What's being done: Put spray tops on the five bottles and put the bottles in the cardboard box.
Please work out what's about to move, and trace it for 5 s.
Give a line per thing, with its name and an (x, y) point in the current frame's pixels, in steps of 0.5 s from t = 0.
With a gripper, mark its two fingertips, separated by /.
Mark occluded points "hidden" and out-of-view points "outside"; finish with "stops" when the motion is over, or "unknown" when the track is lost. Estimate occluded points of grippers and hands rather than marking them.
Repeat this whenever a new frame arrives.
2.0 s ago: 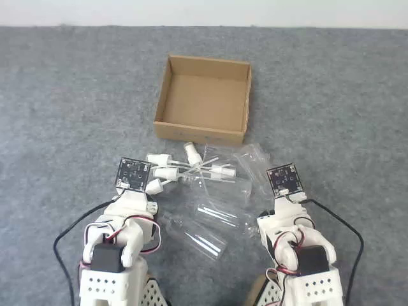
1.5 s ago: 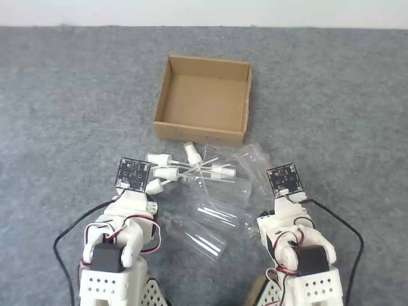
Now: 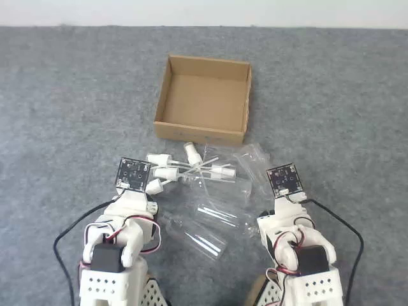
right gripper: (273, 209)/(277, 208) (273, 209)/(277, 208) (276, 207)/(282, 206) (283, 191)/(301, 188) (284, 179)/(315, 168) (279, 169)/(315, 157) (261, 166)/(296, 152) (247, 173)/(279, 156) (242, 177)/(271, 160) (248, 177)/(275, 163) (261, 174)/(288, 167)

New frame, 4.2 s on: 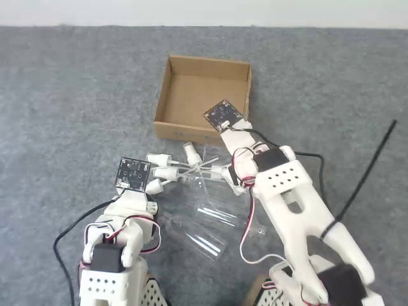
clear plastic bottle: hidden hidden (284, 182) (290, 182) (301, 183) (308, 184) (310, 187) (312, 190) stops
right gripper: (241, 178)/(268, 161) (253, 176)/(280, 164) (266, 173)/(293, 168) (280, 170)/(305, 173) (295, 167)/(317, 179) (304, 166)/(325, 185) (307, 169)/(326, 190) (310, 172)/(327, 196) (311, 172)/(330, 198) (314, 170)/(341, 190) (311, 177)/(343, 178)

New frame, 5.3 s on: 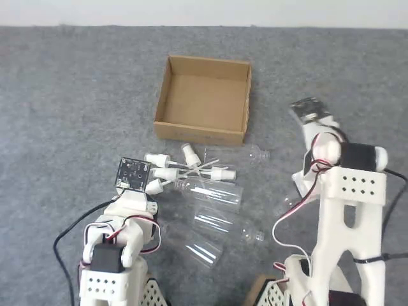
clear plastic bottle: (312, 191) (312, 191) (312, 191) hidden hidden hidden hidden hidden hidden hidden (298, 208)
right gripper: (302, 187)/(335, 171) (300, 199)/(321, 171) (302, 207)/(314, 173) (302, 211)/(309, 178) (297, 215)/(305, 182) (292, 213)/(308, 184) (284, 209)/(310, 188) (278, 207)/(305, 186) (278, 207)/(302, 184) (281, 211)/(304, 187) (284, 217)/(307, 191)

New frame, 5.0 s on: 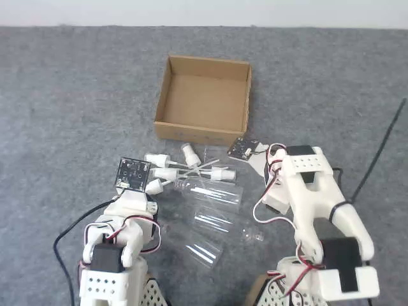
clear plastic bottle: (298, 208) (300, 208) (300, 208) (297, 198) (295, 187) (293, 178) (292, 171) (291, 164) (297, 166) (303, 168) (304, 170)
right gripper: (284, 217)/(307, 191) (285, 216)/(307, 192) (286, 214)/(305, 194) (279, 204)/(303, 185) (273, 195)/(300, 175) (268, 183)/(298, 165) (266, 169)/(298, 156) (265, 156)/(298, 146) (274, 155)/(306, 150) (284, 154)/(314, 154) (287, 156)/(314, 156)

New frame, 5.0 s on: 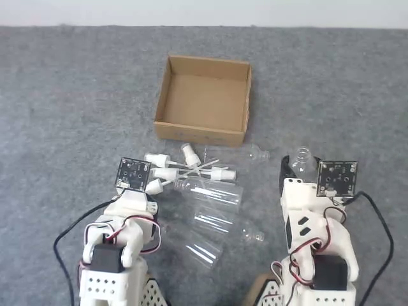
white spray top: (196, 166) (196, 166) (196, 166) (196, 166) (196, 166) (196, 166) (196, 166) (196, 166) (194, 167) (192, 170) (191, 174)
left gripper: (140, 199)/(144, 199) (137, 186)/(141, 186) (127, 177)/(131, 177) (117, 156)/(120, 157) (119, 153)/(133, 156) (135, 155)/(158, 158) (148, 158)/(178, 161) (159, 163)/(190, 164) (164, 167)/(194, 169) (164, 168)/(192, 169) (164, 167)/(190, 169)

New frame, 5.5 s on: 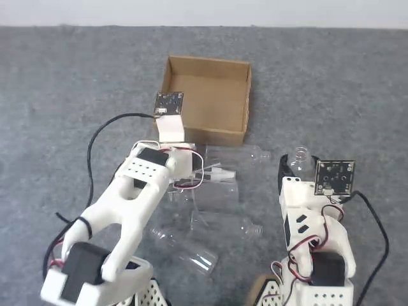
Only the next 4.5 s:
clear plastic bottle: (302, 168) (302, 168) (302, 168) (302, 168) (297, 169) (288, 170) (278, 171) (273, 170) (260, 169) (249, 169)
white spray top: (189, 177) (184, 177) (180, 177) (175, 180) (173, 182) stops
white spray top: hidden hidden hidden (167, 166) (163, 158) (156, 145) (149, 132) (152, 116) (161, 112) (161, 111)
white spray top: (179, 179) (179, 179) (179, 179) (178, 183) (177, 186) (177, 188) stops
white spray top: (171, 182) (169, 186) (168, 188) (168, 193) (167, 196) stops
white spray top: (208, 173) (208, 173) (208, 173) (208, 176) (208, 179) stops
left gripper: (163, 167)/(187, 168) (164, 164)/(189, 165) (167, 160)/(189, 160) (160, 156)/(175, 156) (149, 143)/(162, 143) (140, 127)/(154, 125) (131, 110)/(146, 108) (130, 94)/(148, 91) (140, 89)/(159, 86) (140, 88)/(159, 85)
right gripper: (286, 154)/(313, 156) (286, 154)/(313, 156) (286, 154)/(313, 156) (286, 154)/(313, 156) (281, 156)/(307, 156) (272, 158)/(298, 156) (263, 160)/(289, 157) (257, 158)/(282, 154) (242, 158)/(267, 151) (230, 159)/(254, 149)

